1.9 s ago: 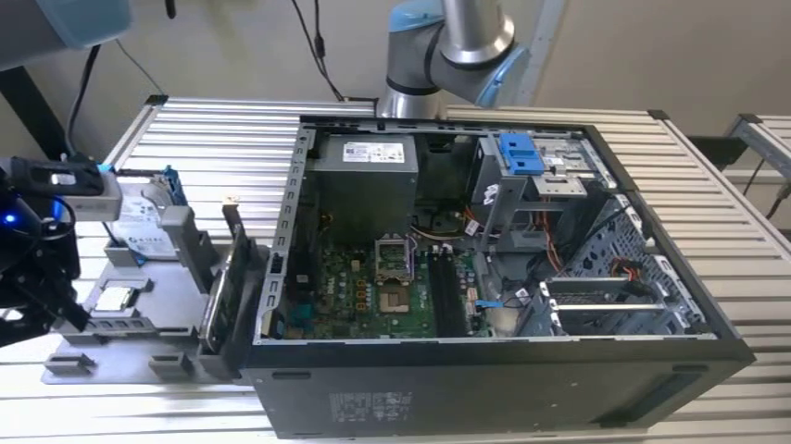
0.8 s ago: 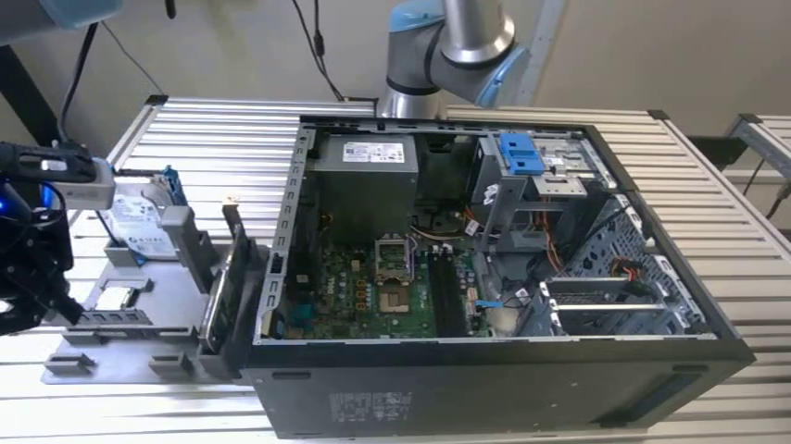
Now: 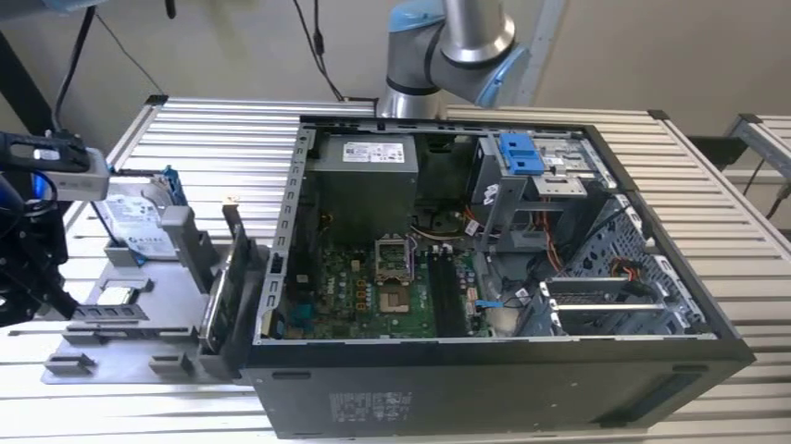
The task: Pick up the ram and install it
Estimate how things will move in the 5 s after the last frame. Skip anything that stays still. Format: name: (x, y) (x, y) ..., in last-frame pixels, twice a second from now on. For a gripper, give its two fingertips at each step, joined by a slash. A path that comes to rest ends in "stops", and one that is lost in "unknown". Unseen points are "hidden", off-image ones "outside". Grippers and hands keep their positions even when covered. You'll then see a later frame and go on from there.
RAM module: (72, 312) (68, 309) (64, 304) (60, 300) (56, 296) (52, 292) (48, 287) (43, 281) (37, 275) (32, 269) (27, 263)
gripper: (65, 314)/(63, 318) (61, 310)/(59, 314) (57, 306)/(55, 310) (54, 302)/(51, 306) (49, 298)/(47, 302) (44, 293)/(42, 297) (39, 287)/(36, 292) (33, 282)/(31, 286) (27, 276)/(24, 280) (21, 270)/(18, 274) (15, 264)/(12, 268)

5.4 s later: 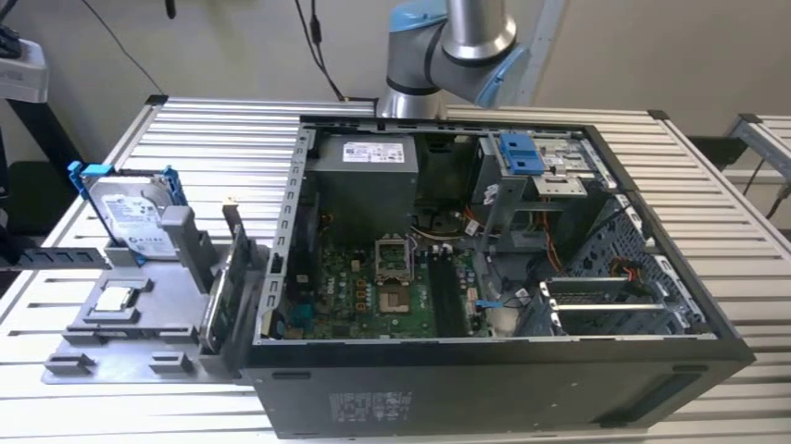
RAM module: (22, 259) (18, 253) (13, 247) (11, 245) (10, 244) (12, 244) (24, 243) (36, 243) (50, 243) (64, 243) (77, 243)
gripper: (11, 259)/(8, 263) (5, 253)/(2, 257) outside outside outside outside (8, 243)/(5, 248) (19, 243)/(17, 248) (36, 243)/(33, 248) (50, 243)/(48, 247) (64, 243)/(61, 247)

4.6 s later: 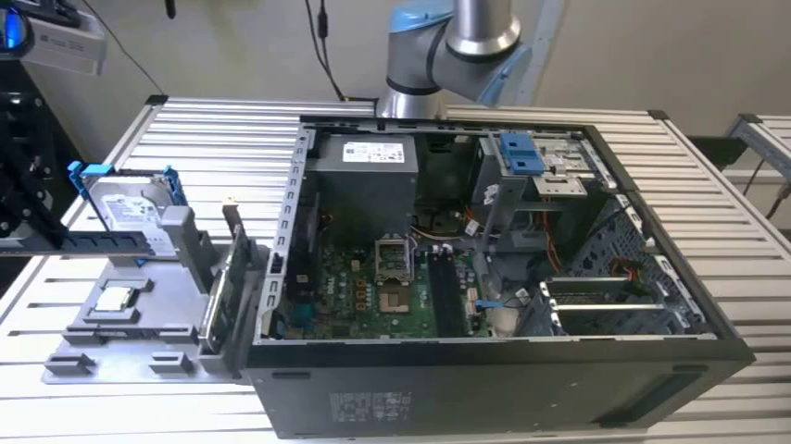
RAM module: (67, 243) (80, 243) (93, 243) (106, 243) (119, 243) (132, 243) (145, 243) (159, 243) (172, 243) (185, 243) (197, 243)
gripper: (53, 243)/(50, 247) (67, 243)/(64, 247) (82, 243)/(80, 247) (99, 242)/(97, 247) (115, 242)/(113, 246) (129, 242)/(127, 246) (142, 242)/(140, 246) (155, 242)/(154, 246) (169, 241)/(167, 246) (182, 241)/(180, 245) (194, 241)/(193, 245)

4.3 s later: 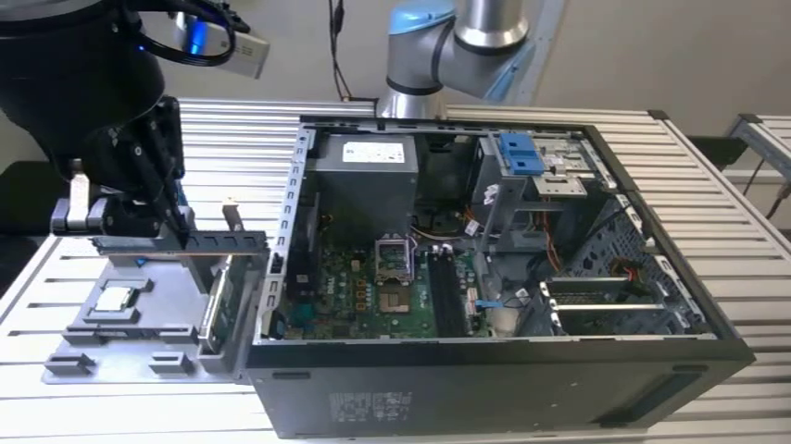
RAM module: (180, 243) (192, 243) (204, 243) (216, 243) (227, 243) (240, 243) (253, 243) (266, 243) (279, 243) (292, 242) (306, 242)
gripper: (177, 241)/(175, 246) (189, 241)/(188, 245) (202, 241)/(200, 245) (214, 241)/(213, 245) (226, 241)/(225, 245) (239, 241)/(238, 245) (252, 240)/(251, 244) (265, 240)/(264, 244) (279, 240)/(278, 244) (292, 240)/(292, 244) (306, 240)/(306, 244)

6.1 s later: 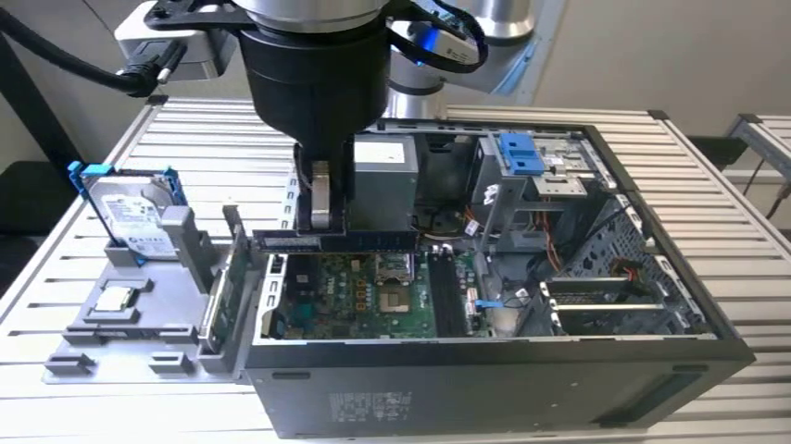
RAM module: (335, 242) (348, 242) (361, 242) (374, 242) (387, 242) (402, 242) (417, 242) (433, 242) (448, 241) (464, 241) (480, 241)
gripper: (336, 239)/(336, 243) (348, 239)/(348, 243) (361, 239)/(361, 243) (373, 239)/(374, 243) (386, 239)/(386, 243) (399, 238)/(400, 242) (414, 238)/(414, 242) (429, 238)/(430, 242) (444, 238)/(444, 242) (458, 238)/(459, 242) (472, 237)/(473, 241)

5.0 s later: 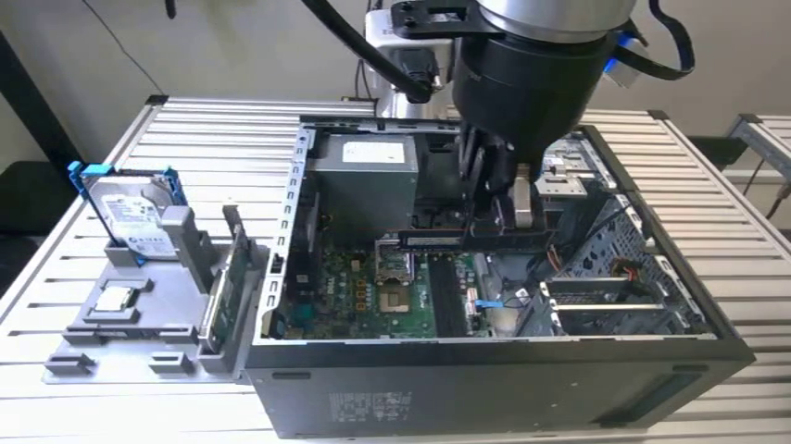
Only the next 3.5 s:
RAM module: (480, 241) (494, 241) (507, 241) (517, 241) (521, 241) (521, 238) stops
gripper: (472, 237)/(473, 241) (486, 237)/(487, 241) (499, 237)/(500, 241) (510, 237)/(511, 241) (512, 237)/(513, 241) (512, 237)/(513, 241) (511, 235)/(513, 239) (510, 230)/(511, 234)

